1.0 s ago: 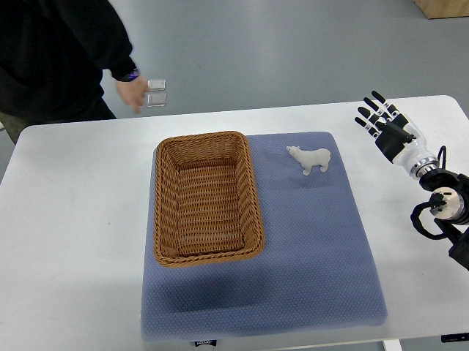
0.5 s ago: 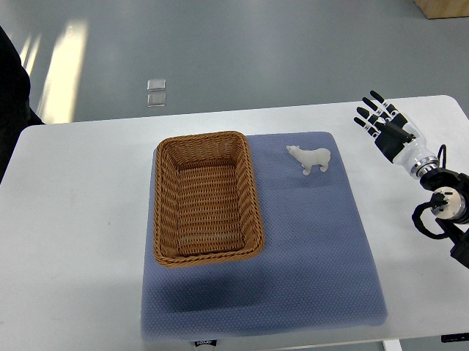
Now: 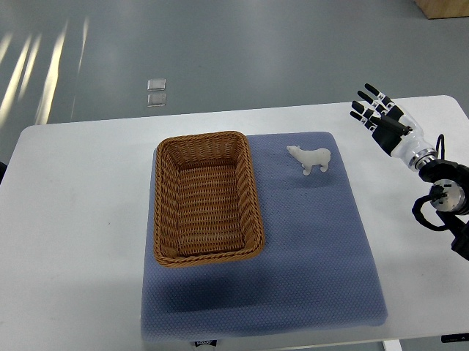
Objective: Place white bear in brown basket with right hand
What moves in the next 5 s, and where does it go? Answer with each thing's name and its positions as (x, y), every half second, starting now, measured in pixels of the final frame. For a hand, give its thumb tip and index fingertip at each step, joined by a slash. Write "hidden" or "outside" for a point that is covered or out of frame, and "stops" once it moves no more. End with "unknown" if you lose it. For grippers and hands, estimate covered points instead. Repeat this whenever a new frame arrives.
white toy bear: (311, 159) (311, 159) (311, 159) (311, 159) (311, 159) (310, 158) (310, 157) (309, 156) (265, 140) (227, 138) (201, 159)
black and white robot hand: (372, 119)/(351, 113) (344, 124)/(335, 116) (318, 137)/(319, 119) (316, 152)/(311, 122) (318, 163)/(307, 134) (319, 168)/(305, 142) (318, 165)/(307, 143) (317, 162)/(309, 145) (275, 147)/(263, 129) (241, 144)/(224, 126) (223, 163)/(198, 147)

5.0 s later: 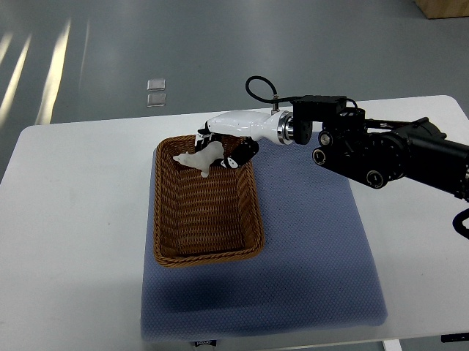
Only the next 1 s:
white toy bear: (201, 159) (203, 167) (204, 170)
black and white robot hand: (223, 163)/(198, 147) (234, 149)/(215, 116) (276, 120)/(277, 98)

